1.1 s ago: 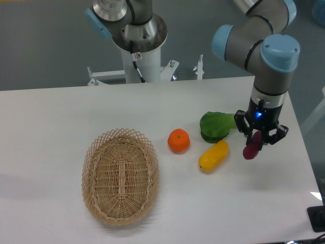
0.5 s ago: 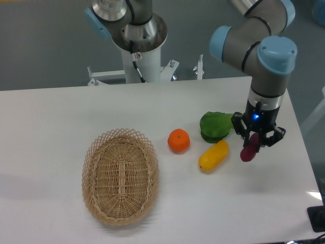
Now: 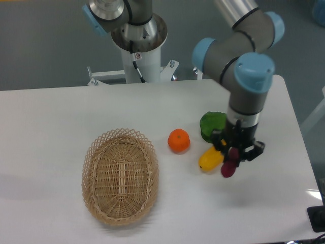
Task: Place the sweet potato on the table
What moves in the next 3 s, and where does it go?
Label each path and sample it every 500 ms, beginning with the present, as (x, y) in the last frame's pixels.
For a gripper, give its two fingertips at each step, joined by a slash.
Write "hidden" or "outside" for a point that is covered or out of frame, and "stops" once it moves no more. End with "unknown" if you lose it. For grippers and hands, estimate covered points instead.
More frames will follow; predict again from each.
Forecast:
purple sweet potato: (231, 162) (196, 190) (182, 200) stops
gripper: (238, 163)/(226, 160) (203, 189)/(191, 186) (187, 202)/(177, 198) (185, 203)/(174, 199) (198, 207)/(170, 196) (241, 190)/(210, 179) (283, 136)/(252, 123)

